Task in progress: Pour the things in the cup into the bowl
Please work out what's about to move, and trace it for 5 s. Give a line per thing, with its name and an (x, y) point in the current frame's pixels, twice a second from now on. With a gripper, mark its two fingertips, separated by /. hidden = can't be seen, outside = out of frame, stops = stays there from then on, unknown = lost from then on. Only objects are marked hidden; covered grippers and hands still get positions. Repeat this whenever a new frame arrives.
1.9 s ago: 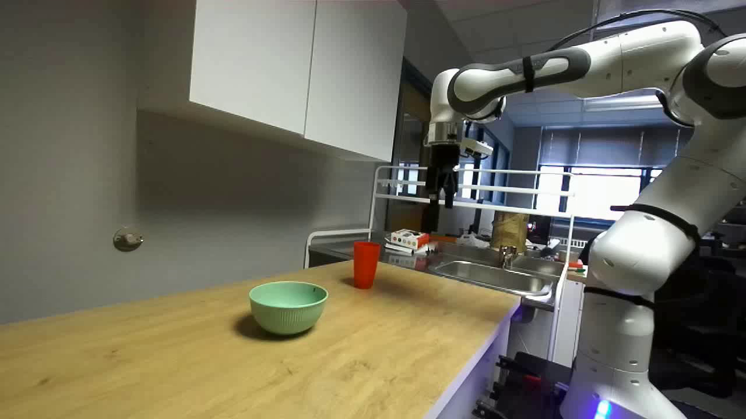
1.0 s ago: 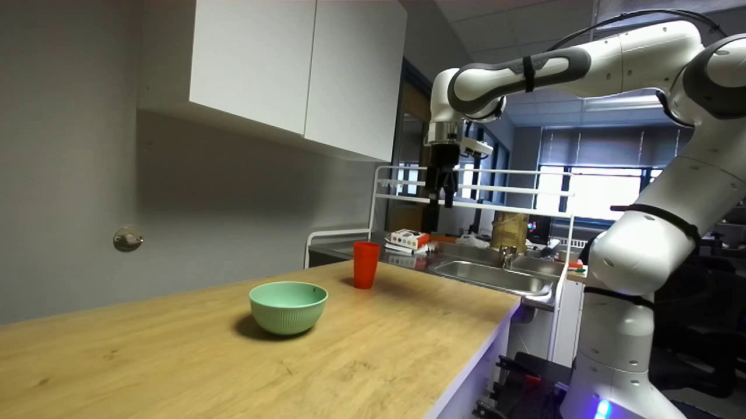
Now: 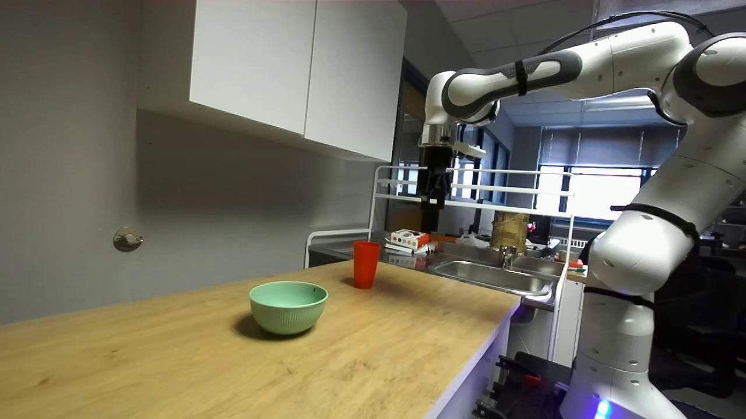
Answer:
red plastic cup: (366, 264) (366, 264) (366, 264) (366, 264) (366, 264) (366, 264) (366, 264) (367, 263) (364, 255) (371, 229) (358, 225)
gripper: (438, 208)/(425, 210) (422, 207)/(405, 209) (406, 210)/(388, 211) (396, 222)/(377, 223) (389, 233)/(369, 234) (385, 242)/(365, 242) (384, 252)/(370, 253) (378, 254)/(376, 254) (374, 246)/(373, 246) (380, 219)/(379, 219) (368, 212)/(367, 213)

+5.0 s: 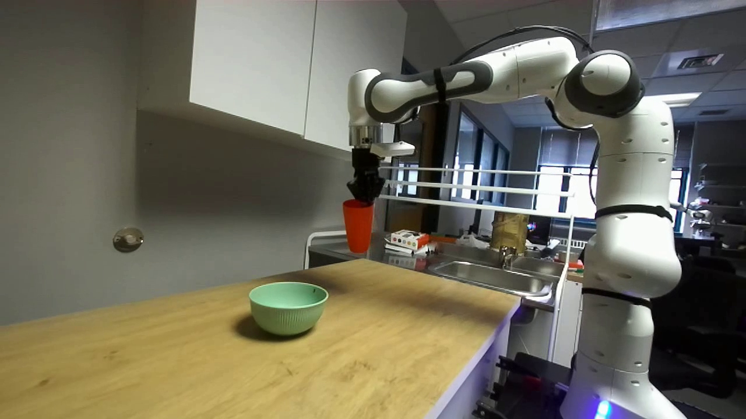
red plastic cup: (358, 225) (325, 242) (310, 243) (308, 243) (323, 254) (332, 261) (329, 256) hidden hidden hidden hidden
gripper: (368, 212)/(367, 213) (337, 227)/(336, 228) (319, 228)/(318, 229) (318, 218)/(317, 220) (335, 239)/(335, 241) (343, 248)/(342, 250) (338, 229)/(337, 230) (323, 222)/(322, 223) (313, 234)/(312, 235) (312, 228)/(311, 230) (313, 221)/(312, 222)

